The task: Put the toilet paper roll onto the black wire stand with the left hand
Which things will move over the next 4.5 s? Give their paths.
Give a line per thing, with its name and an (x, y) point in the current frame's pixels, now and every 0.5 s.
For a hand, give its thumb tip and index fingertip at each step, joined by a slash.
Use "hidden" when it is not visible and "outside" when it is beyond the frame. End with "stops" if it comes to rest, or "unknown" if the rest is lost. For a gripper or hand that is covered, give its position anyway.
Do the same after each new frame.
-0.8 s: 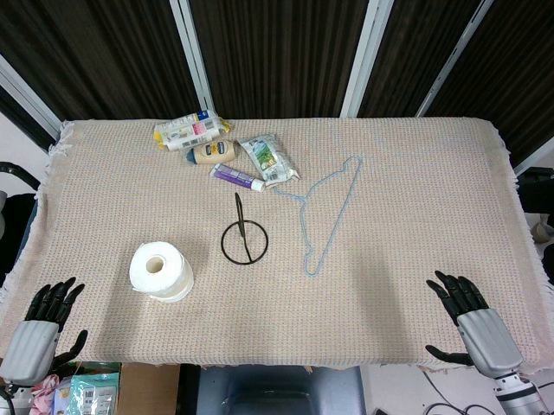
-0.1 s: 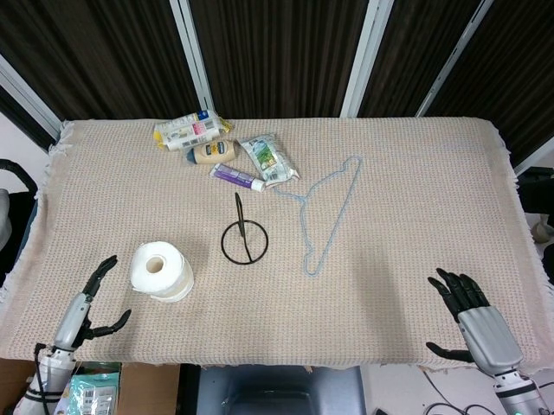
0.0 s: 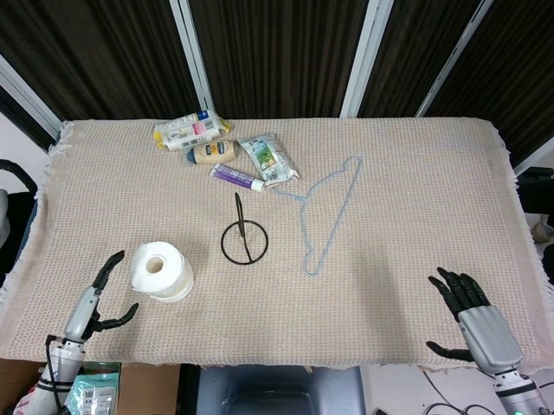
white toilet paper roll: (162, 271) (160, 269) (158, 267) (138, 234) (166, 189) (209, 173) (235, 186) (238, 192) (240, 226) (240, 234)
left robot hand: (138, 303)/(123, 254) (148, 290)/(134, 246) (155, 280)/(147, 245) (135, 260)/(117, 216) (165, 219)/(150, 168) (209, 195)/(198, 146) (236, 206)/(229, 160) (239, 213)/(229, 157) (240, 219)/(230, 161) (171, 267)/(168, 216)
right robot hand: (428, 343)/(429, 278) (429, 343)/(430, 277) (428, 342)/(431, 277) (428, 345)/(430, 279) (431, 343)/(435, 277) (437, 340)/(443, 273) (441, 341)/(448, 272) (441, 341)/(449, 272) (441, 341)/(449, 273) (437, 344)/(442, 277)

